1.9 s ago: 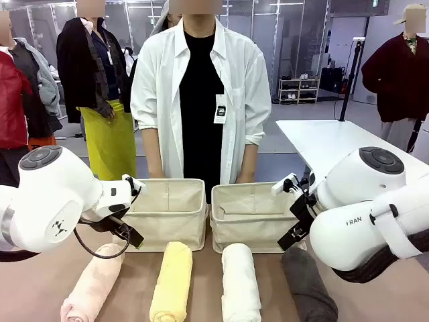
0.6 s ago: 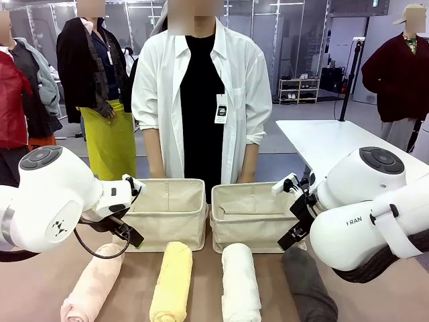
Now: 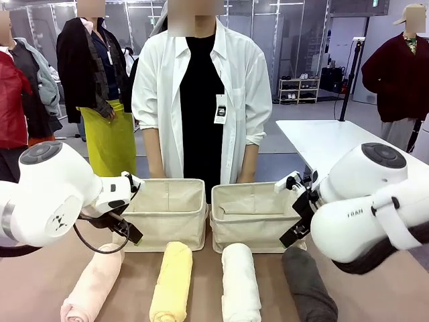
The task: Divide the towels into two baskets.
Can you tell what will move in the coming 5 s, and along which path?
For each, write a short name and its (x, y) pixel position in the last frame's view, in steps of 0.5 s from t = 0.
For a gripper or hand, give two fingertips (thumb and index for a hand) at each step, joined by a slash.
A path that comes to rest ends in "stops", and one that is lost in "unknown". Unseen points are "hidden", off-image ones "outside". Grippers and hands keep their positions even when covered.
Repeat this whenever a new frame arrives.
hand on the left: (166, 194)/(161, 203) (166, 194)/(161, 203) (166, 194)/(161, 203) (166, 194)/(161, 203) (166, 194)/(161, 203) (172, 191)/(167, 200) (184, 190)/(179, 199) (187, 189)/(183, 198) (179, 189)/(174, 198) (167, 190)/(162, 199) (164, 190)/(159, 200)
hand on the right: (236, 194)/(241, 204) (236, 194)/(241, 204) (236, 194)/(240, 204) (235, 194)/(240, 204) (236, 194)/(241, 204) (238, 181)/(241, 188) (250, 169)/(258, 180) (250, 169)/(260, 182) (246, 169)/(257, 182) (241, 170)/(253, 182) (236, 169)/(249, 182)
robot's left gripper: (139, 243)/(117, 229) (138, 230)/(121, 225) (97, 220)/(95, 231) (24, 213)/(35, 234) outside stops
robot's right gripper: (306, 229)/(284, 244) (310, 223)/(289, 229) (323, 216)/(317, 204) (391, 233)/(391, 209) outside outside outside outside outside (387, 220)/(375, 198) (351, 235)/(327, 222)

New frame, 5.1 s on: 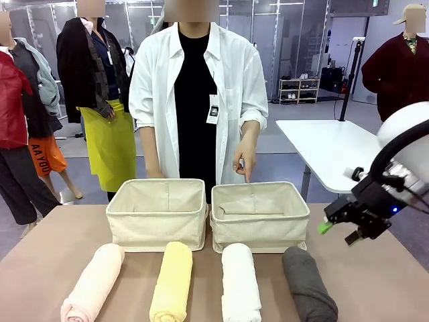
dark gray rolled towel: (310, 287) (310, 287) (310, 287) (308, 288) (308, 288) (320, 250) (306, 219) (300, 213) (292, 205) (270, 181) (255, 189)
robot's right gripper: (347, 242)/(322, 230) (328, 262)/(299, 252) (319, 277)/(288, 272) (313, 285)/(291, 282) (310, 283)/(294, 281) (317, 242)/(305, 244) (299, 206)/(295, 214) (291, 205)/(290, 215) (289, 206)/(288, 216) (264, 175)/(264, 183) (249, 185)/(250, 192)

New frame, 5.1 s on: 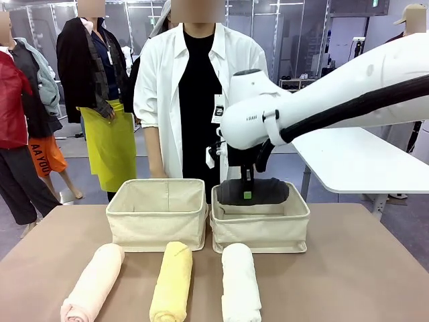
dark gray rolled towel: (253, 192) (252, 199) (250, 210) (249, 216) stops
hand on the left: (167, 191)/(162, 201) (166, 192)/(161, 201) (165, 192)/(161, 201) (165, 192)/(160, 201) (166, 192)/(161, 201) (166, 192)/(161, 201) (166, 192)/(162, 201) (166, 192)/(162, 201) (167, 191)/(162, 201) (170, 189)/(166, 199) (179, 170)/(177, 174)
hand on the right: (239, 173)/(251, 187) (237, 188)/(243, 199) (236, 192)/(241, 202) (235, 193)/(240, 203) (236, 193)/(240, 203) (236, 193)/(241, 203) (237, 193)/(241, 203) (237, 193)/(241, 203) (237, 193)/(241, 203) (239, 193)/(243, 203) (249, 192)/(253, 203)
robot's right gripper: (247, 188)/(248, 196) (247, 190)/(249, 205) (248, 188)/(251, 206) (249, 188)/(252, 206) (249, 188)/(252, 206) (256, 182)/(258, 199) (281, 185)/(279, 198) (317, 216)/(310, 213) (369, 238)/(372, 220) (407, 255)/(421, 235) (408, 256)/(421, 236)

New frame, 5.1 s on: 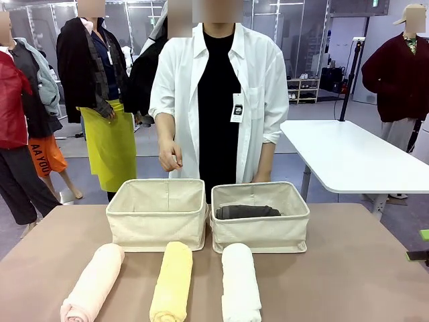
hand on the left: (181, 166)/(180, 169) (175, 170)/(170, 177) (168, 174)/(160, 186) (163, 173)/(155, 185) (160, 172)/(152, 185) (160, 172)/(152, 186) (162, 173)/(154, 187) (164, 173)/(156, 187) stops
hand on the right: (251, 192)/(255, 203) (253, 192)/(257, 203) (256, 192)/(260, 203) (238, 192)/(242, 203) (233, 193)/(236, 203) (236, 193)/(240, 203) (239, 193)/(243, 203) stops
robot's left gripper: outside outside outside outside (15, 203)/(22, 226) (65, 241)/(60, 256) (79, 245)/(65, 252) (90, 253)/(71, 257) (102, 260)/(80, 263) (106, 270)/(83, 272) (108, 284)/(91, 285)

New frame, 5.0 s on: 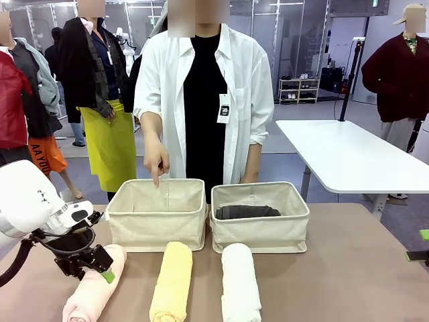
pale pink rolled towel: (95, 287) (93, 280) (76, 261) (72, 235) (80, 217) (99, 197) (136, 170) (152, 182) (158, 189) (163, 199) (168, 212)
hand on the left: (166, 172)/(157, 188) (166, 172)/(157, 188) (166, 172)/(157, 187) (165, 172)/(157, 187) (165, 173)/(156, 188) (166, 173)/(157, 189) (167, 174)/(160, 190) (168, 174)/(161, 189) (169, 176)/(162, 190) (169, 178)/(163, 191) (167, 185)/(162, 195)
robot's left gripper: (108, 284)/(91, 285) (105, 281)/(98, 281) (97, 256)/(89, 255) (80, 240)/(81, 232) (88, 229)/(91, 219) (103, 206)/(108, 195) (140, 176)/(146, 167) (158, 189)/(163, 182) (160, 199)/(166, 193) (160, 199)/(169, 188) (157, 198)/(170, 181)

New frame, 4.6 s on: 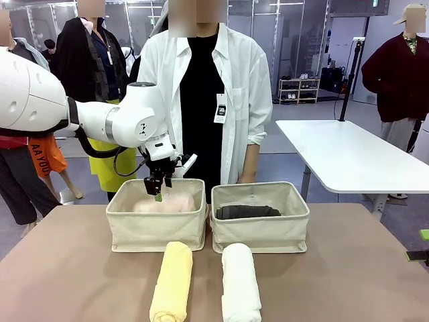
hand on the left: (169, 179)/(163, 191) (167, 187)/(162, 197) (167, 189)/(162, 199) (166, 191)/(162, 201) (166, 192)/(162, 201) (166, 192)/(162, 201) (166, 192)/(162, 201) (166, 192)/(162, 201) (168, 191)/(164, 201) (185, 191)/(180, 200) (187, 190)/(182, 200)
hand on the right: (237, 193)/(241, 203) (237, 193)/(241, 203) (237, 193)/(241, 203) (237, 193)/(241, 203) (237, 193)/(241, 203) (237, 193)/(241, 203) (235, 191)/(239, 201) (232, 188)/(236, 198) (227, 182)/(231, 191) (248, 171)/(258, 184) (252, 170)/(264, 186)
robot's left gripper: (160, 199)/(169, 186) (158, 198)/(170, 181) (159, 199)/(171, 182) (159, 199)/(171, 182) (133, 183)/(146, 170) (82, 187)/(98, 182) (21, 213)/(35, 216) outside stops

